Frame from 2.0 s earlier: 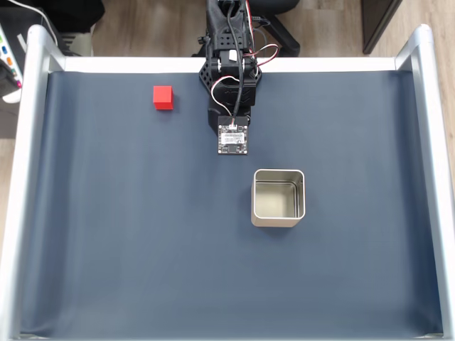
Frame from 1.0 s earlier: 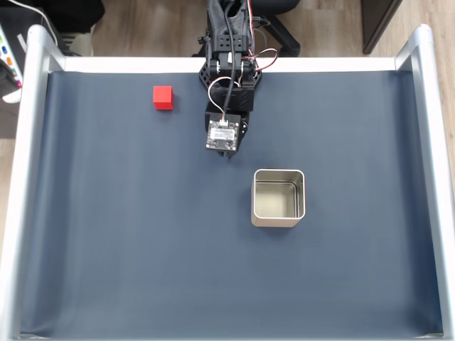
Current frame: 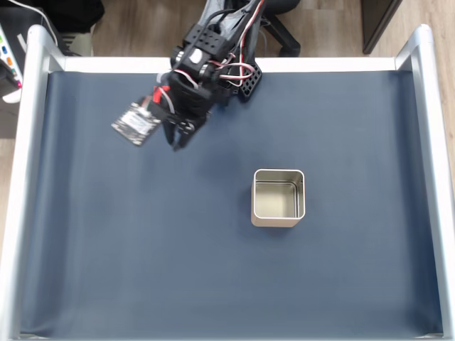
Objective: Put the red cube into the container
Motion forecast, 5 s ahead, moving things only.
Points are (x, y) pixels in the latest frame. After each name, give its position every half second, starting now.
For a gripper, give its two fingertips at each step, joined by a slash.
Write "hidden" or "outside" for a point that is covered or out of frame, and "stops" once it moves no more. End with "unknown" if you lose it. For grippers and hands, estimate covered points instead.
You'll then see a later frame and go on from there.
red cube: (164, 98) (164, 98) (164, 98) (164, 98) (164, 98) (162, 95) (159, 94) (160, 121) (162, 148) hidden hidden
gripper: (177, 147)/(177, 147) (158, 103)/(161, 109) (157, 86)/(165, 111) (156, 88)/(163, 117) (154, 89)/(161, 115) (154, 89)/(158, 104) (153, 89)/(156, 101) (140, 113)/(145, 125) (180, 167)/(193, 174) (241, 180)/(257, 180) (268, 191)/(283, 189)

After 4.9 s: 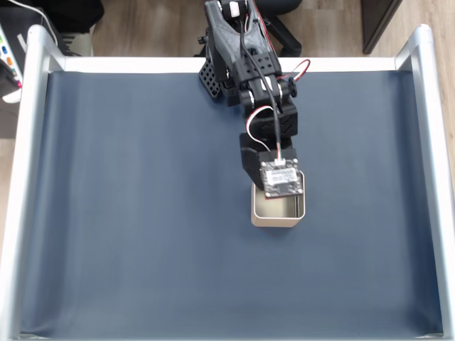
red cube: hidden hidden (276, 191) (278, 197) (280, 203) stops
gripper: (266, 189)/(282, 188) (269, 195)/(284, 193) (269, 196)/(284, 194) (269, 196)/(285, 194) (268, 195)/(289, 193) (268, 197)/(291, 194) (270, 196)/(270, 196) (236, 183)/(236, 183) (232, 174)/(232, 174) (231, 163)/(231, 163) (229, 144)/(229, 144)

